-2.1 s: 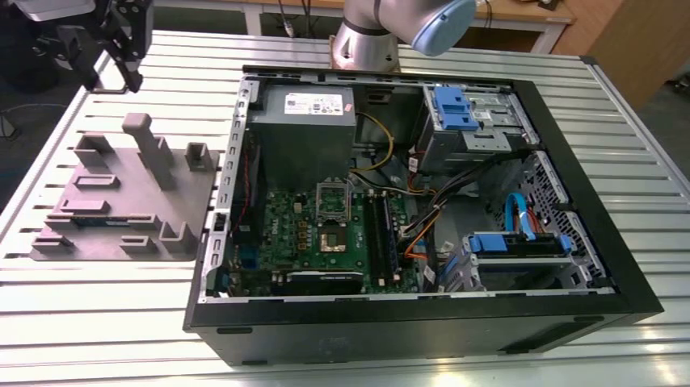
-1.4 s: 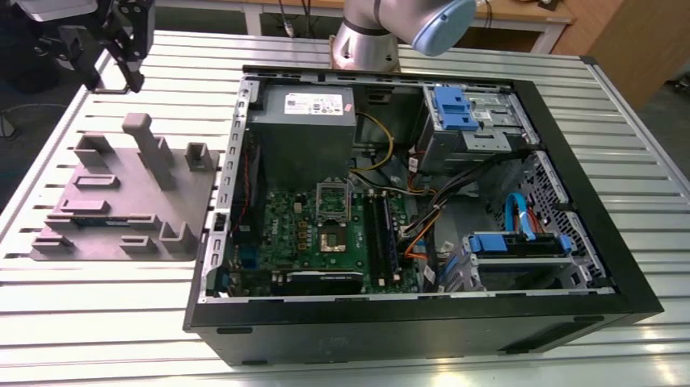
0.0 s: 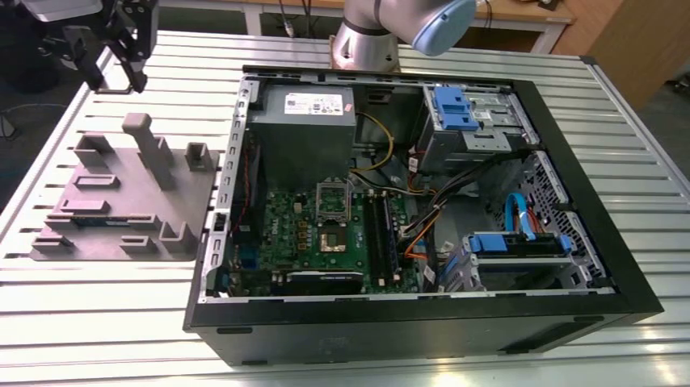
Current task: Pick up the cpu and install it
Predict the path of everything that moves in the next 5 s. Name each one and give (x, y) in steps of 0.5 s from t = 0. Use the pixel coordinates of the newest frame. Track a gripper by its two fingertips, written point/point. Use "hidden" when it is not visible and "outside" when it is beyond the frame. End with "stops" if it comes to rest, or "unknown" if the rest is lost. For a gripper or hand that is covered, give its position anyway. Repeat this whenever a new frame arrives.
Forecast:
square CPU chip: (113, 90) (114, 90) (115, 90) (116, 90) (118, 90) (119, 90) (121, 91) (125, 91) (129, 91) stops
gripper: (142, 97)/(106, 97) (143, 97)/(107, 97) (144, 97)/(108, 97) (145, 97)/(110, 97) (146, 97)/(110, 97) (147, 97)/(111, 97) (150, 97)/(115, 97) (154, 97)/(119, 97) (158, 97)/(123, 97) stops

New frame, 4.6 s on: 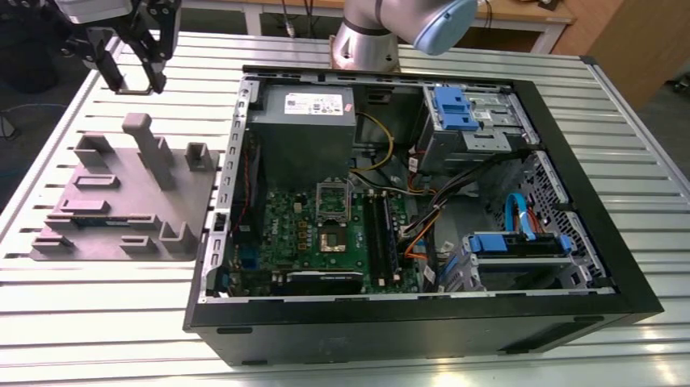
square CPU chip: (133, 91) (134, 91) (136, 91) (138, 91) (140, 91) (142, 91) (143, 91) (146, 91) (148, 91) stops
gripper: (161, 97)/(125, 97) (162, 97)/(127, 97) (163, 97)/(128, 97) (165, 97)/(129, 97) (166, 97)/(130, 97) (167, 97)/(132, 97) (170, 97)/(135, 97) (172, 97)/(137, 97) (173, 97)/(138, 97) stops

